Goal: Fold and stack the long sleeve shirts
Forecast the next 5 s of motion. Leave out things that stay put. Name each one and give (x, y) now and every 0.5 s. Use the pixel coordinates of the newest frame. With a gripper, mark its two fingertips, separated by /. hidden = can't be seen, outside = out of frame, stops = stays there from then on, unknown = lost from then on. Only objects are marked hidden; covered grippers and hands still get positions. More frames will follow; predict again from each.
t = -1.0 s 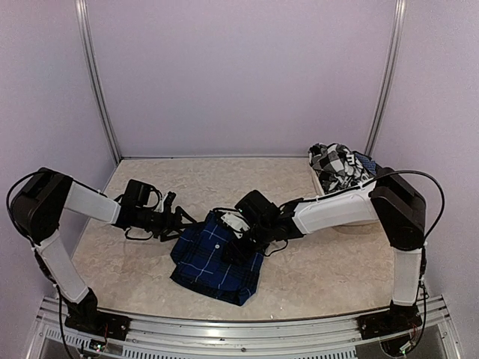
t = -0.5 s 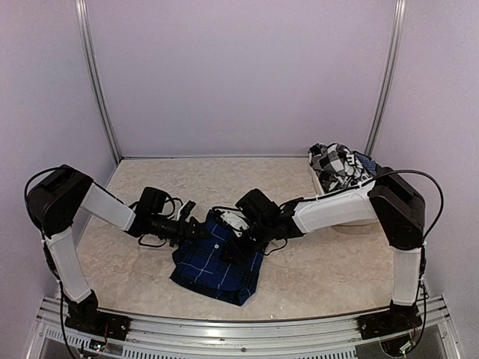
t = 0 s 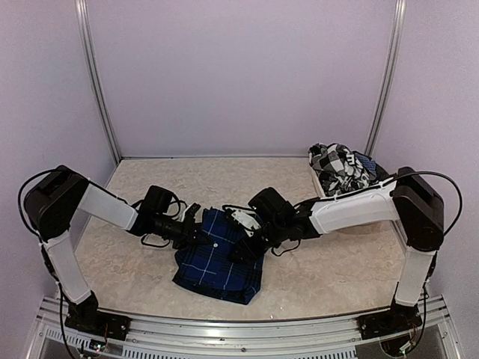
blue plaid shirt: (220, 257) (179, 189) (152, 210) (184, 227) (205, 236) (208, 233) (208, 233) (219, 236) (234, 239) (240, 241) (232, 239)
robot's left gripper: (211, 243)/(211, 242) (183, 160)/(184, 159) (162, 183)/(163, 183) (206, 212)/(213, 215) (237, 232)/(259, 241) (180, 206)/(204, 205) (168, 235)/(188, 227) (189, 268)/(202, 263) (275, 292)/(293, 297) (231, 257)/(257, 266) (171, 206)/(201, 202)
robot's right gripper: (230, 258)/(242, 247) (278, 215)/(294, 206) (290, 216)/(307, 207) (292, 220)/(309, 212) (295, 227)/(312, 219) (281, 236)/(295, 231) (277, 238)/(291, 233) (277, 238)/(291, 232) (284, 234)/(300, 228) (280, 240)/(299, 238) (260, 243)/(277, 244)

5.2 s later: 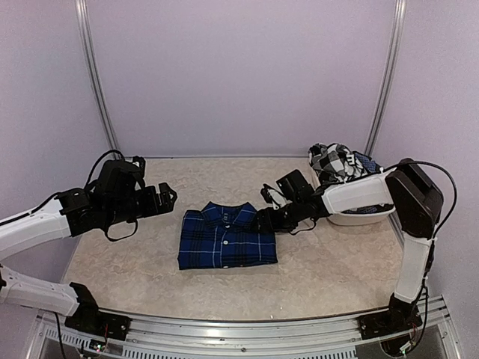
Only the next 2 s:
robot's left gripper: (148, 202)/(176, 195) (129, 191)/(153, 179) (119, 172)/(143, 161) (112, 165)/(139, 157) (113, 166)/(140, 158)
robot's right gripper: (252, 228)/(268, 228) (273, 200)/(297, 196) (322, 164)/(350, 161) (338, 163)/(367, 159) (339, 163)/(368, 160)

